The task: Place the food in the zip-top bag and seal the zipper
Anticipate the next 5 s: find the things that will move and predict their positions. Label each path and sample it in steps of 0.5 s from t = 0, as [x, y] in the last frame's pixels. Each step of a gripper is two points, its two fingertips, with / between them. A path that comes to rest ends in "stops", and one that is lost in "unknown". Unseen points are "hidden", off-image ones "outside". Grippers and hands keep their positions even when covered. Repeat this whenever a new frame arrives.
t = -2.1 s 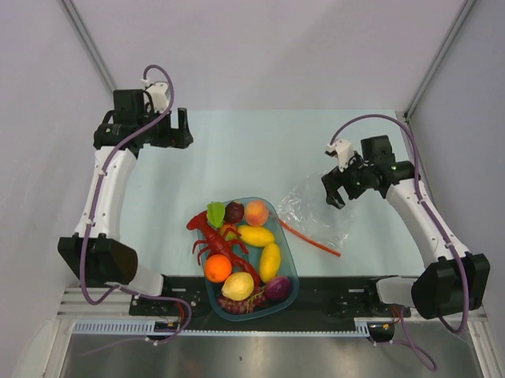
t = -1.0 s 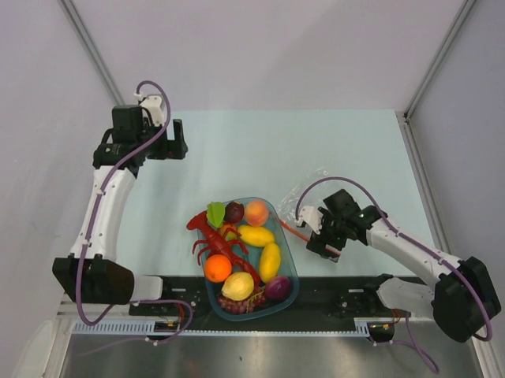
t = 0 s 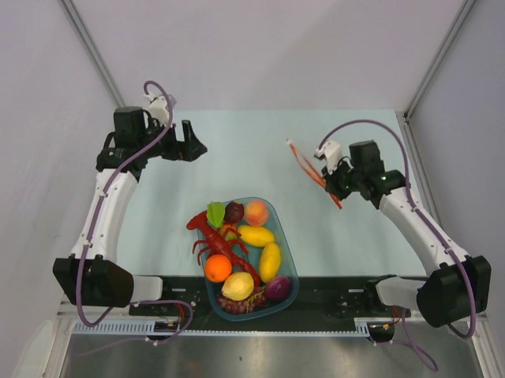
clear zip-top bag with orange zipper: [317, 180] [318, 162] [304, 175] [304, 176] [301, 176] [301, 176] [297, 178] [300, 182] [300, 197] stops
robot's left gripper: [184, 146]/[206, 149] [258, 153]/[275, 159] [283, 164]/[300, 167] [294, 166]/[296, 166] [299, 163]/[299, 163] [294, 165]/[294, 165] [294, 167]/[294, 167] [268, 167]/[268, 167] [245, 180]/[259, 192] [247, 193]/[257, 219] [256, 197]/[263, 224]
robot's right gripper: [326, 189]/[326, 189] [325, 173]/[325, 173] [313, 188]/[313, 188] [309, 190]/[309, 190] [302, 186]/[313, 178] [309, 172]/[317, 169] [302, 173]/[307, 171] [333, 176]/[333, 176] [322, 198]/[322, 198] [320, 196]/[320, 196] [323, 193]/[323, 193]

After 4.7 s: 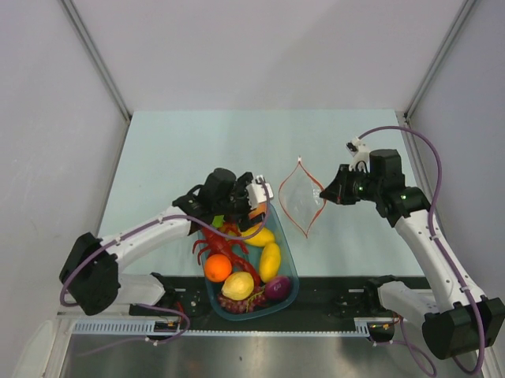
clear zip-top bag with orange zipper: [301, 198] [305, 196] [305, 196] [303, 197] [302, 198] [302, 203] [297, 208] [298, 209] stops
peach: [256, 213] hidden [258, 212] [280, 208] [298, 205] [300, 211] [298, 220] stops
orange: [218, 268] [218, 268] [218, 268] [218, 268] [218, 268] [218, 268] [218, 268] [218, 268] [218, 268] hidden [301, 204]
robot's left gripper: [254, 193]/[262, 220] [256, 200]/[262, 224] [256, 194]/[263, 218] [291, 166]/[299, 194] [293, 187]/[297, 212] [274, 178]/[280, 209] [243, 192]/[255, 215] [226, 232]/[223, 264] [224, 248]/[217, 279] [224, 247]/[218, 269] [290, 187]/[292, 211]
robot's right gripper: [322, 194]/[322, 194] [324, 192]/[324, 192] [322, 192]/[322, 192] [316, 191]/[316, 191] [312, 192]/[312, 192] [309, 190]/[309, 190] [312, 194]/[312, 194] [315, 196]/[315, 196] stops

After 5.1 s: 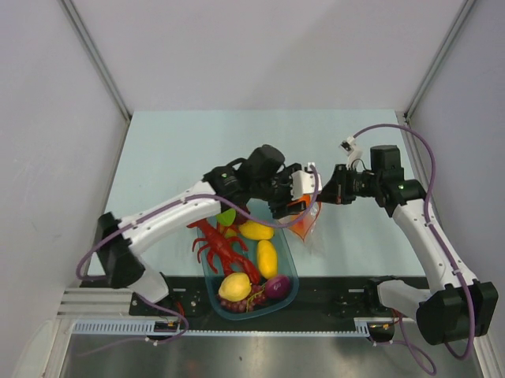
clear zip-top bag with orange zipper: [301, 211] [306, 213] [307, 211] [307, 216] [307, 217] [310, 217] [310, 212] [310, 207] [310, 195] [309, 200] [316, 200]
peach: [301, 223] [321, 221] [322, 221] [322, 224] [322, 224] [323, 224] [326, 220] [327, 217] [317, 211] [299, 216] [319, 213]
orange: [301, 204] [312, 225] [314, 227] [313, 229] [313, 230] [314, 230] [316, 228] [315, 225] [311, 218] [305, 221] [328, 218]
yellow pear: [235, 287] [235, 287] [235, 287] [239, 286] [256, 270] [298, 215] [305, 208] [301, 210] [308, 204] [308, 199] [326, 189]
robot's left gripper: [296, 189]/[299, 212] [270, 187]/[274, 219] [245, 267]/[233, 297] [241, 270]/[231, 299] [259, 254]/[254, 277] [304, 199]/[310, 219] [288, 180]/[306, 200] [270, 189]/[289, 203] [294, 201]/[294, 201] [291, 195]/[291, 195] [281, 185]/[285, 187]
robot's right gripper: [314, 198]/[314, 198] [316, 195]/[316, 195] [316, 196]/[316, 196] [316, 202]/[316, 202] [316, 203]/[316, 203] [319, 201]/[319, 201] [319, 198]/[319, 198] [321, 191]/[321, 191] [331, 183]/[331, 183] [337, 194]/[337, 194] [338, 180]/[338, 180]

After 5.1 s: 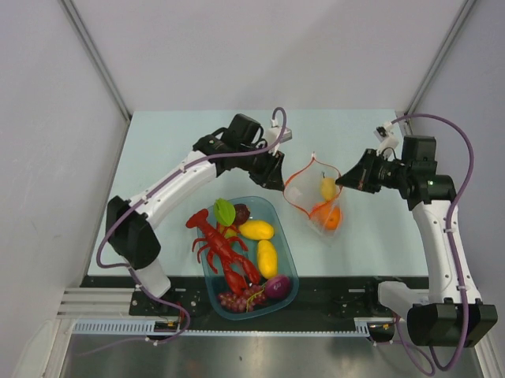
clear zip-top bag with orange zipper: [316, 200] [326, 201] [331, 201] [329, 201] [325, 201] stops
orange: [331, 218] [334, 222] [336, 224] [334, 224] [331, 225] [327, 226] stops
yellow mango: [256, 230] [257, 231] [259, 228] [268, 213] [298, 178] [308, 194] [315, 201] stops
yellow mango: [267, 259] [267, 259] [267, 259] [267, 258] [267, 258] [267, 258] [267, 258] hidden hidden [294, 186] [313, 165]
dark red apple: [240, 214] hidden hidden [244, 220] [251, 220] [252, 220] [252, 220] hidden hidden [253, 220] [253, 220]
robot's left gripper: [279, 184]/[283, 188] [252, 211]/[258, 237] [254, 220]/[253, 243] [260, 214]/[259, 230] [309, 165]/[315, 179] [313, 170]/[329, 187] [274, 192]/[275, 222] [276, 254]/[256, 272] [271, 258]/[257, 268] [278, 216]/[269, 233] [316, 148]/[327, 156]
robot's right gripper: [337, 182]/[337, 182] [335, 193]/[335, 193] [335, 188]/[335, 188] [335, 188]/[335, 188] [334, 186]/[334, 186] [335, 181]/[335, 181] [336, 182]/[336, 182] [336, 184]/[336, 184] [336, 187]/[336, 187] [336, 188]/[336, 188] [335, 182]/[335, 182]

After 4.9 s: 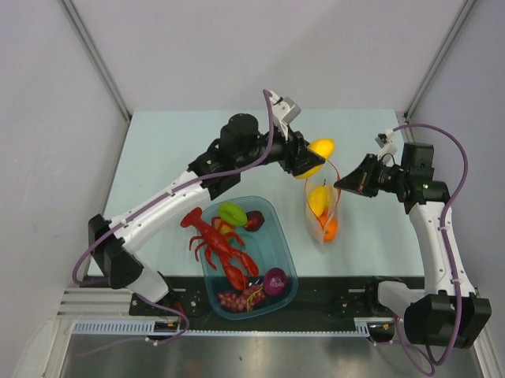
clear zip-top bag with orange zipper: [323, 202] [319, 202] [316, 205] [316, 209] [315, 213] [315, 213] [315, 213] [317, 213] stops
yellow mango: [317, 202] [317, 202] [317, 205] [317, 208] [317, 210] [316, 210] [316, 212] [317, 213] stops
yellow mango: [314, 158] [311, 185] [312, 203] [309, 210] [308, 215] [308, 216] [308, 216] [310, 215] stops
green starfruit: [232, 214] [232, 214] [232, 214] [232, 214] hidden [255, 188] [304, 202] [323, 203] [331, 202] stops
robot's left gripper: [314, 148]/[324, 159] [311, 171]/[324, 170] [284, 157]/[305, 170] [235, 191]/[234, 214] [240, 203]/[235, 222] [246, 201]/[244, 207] [315, 194]/[314, 202] [331, 187]/[332, 212] [268, 162]/[278, 189] [249, 199]/[257, 223] [261, 207]/[262, 217]
robot's right gripper: [336, 184]/[336, 184] [334, 179]/[334, 179] [335, 183]/[335, 183] [332, 197]/[332, 197] [332, 199]/[332, 199] [332, 200]/[332, 200] [334, 196]/[334, 196] [336, 194]/[336, 194] [342, 191]/[342, 191] stops

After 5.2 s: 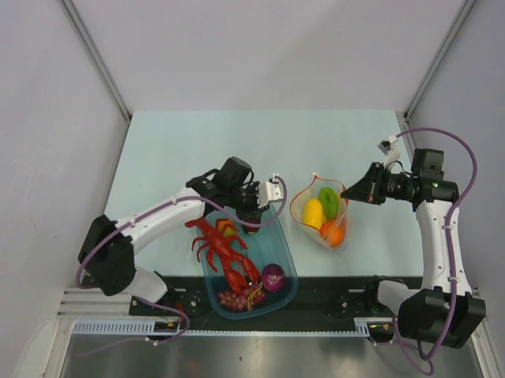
dark red apple: [252, 224] [253, 224] hidden hidden [286, 180] hidden [305, 208] [305, 208] [305, 209] [305, 209] hidden
purple onion: [274, 278] [274, 278] [274, 278] [274, 278] [274, 278] [274, 278] [274, 278] [274, 278] [274, 277] [274, 266] [307, 217]
robot's left gripper: [260, 210]/[261, 216] [281, 171]/[286, 196] [250, 208]/[262, 229] [253, 219]/[259, 229] [295, 173]/[301, 191] [312, 185]/[322, 208] [260, 228]/[258, 258] [269, 257]/[262, 285] [276, 264]/[268, 291] [272, 258]/[267, 281] [303, 196]/[303, 223]

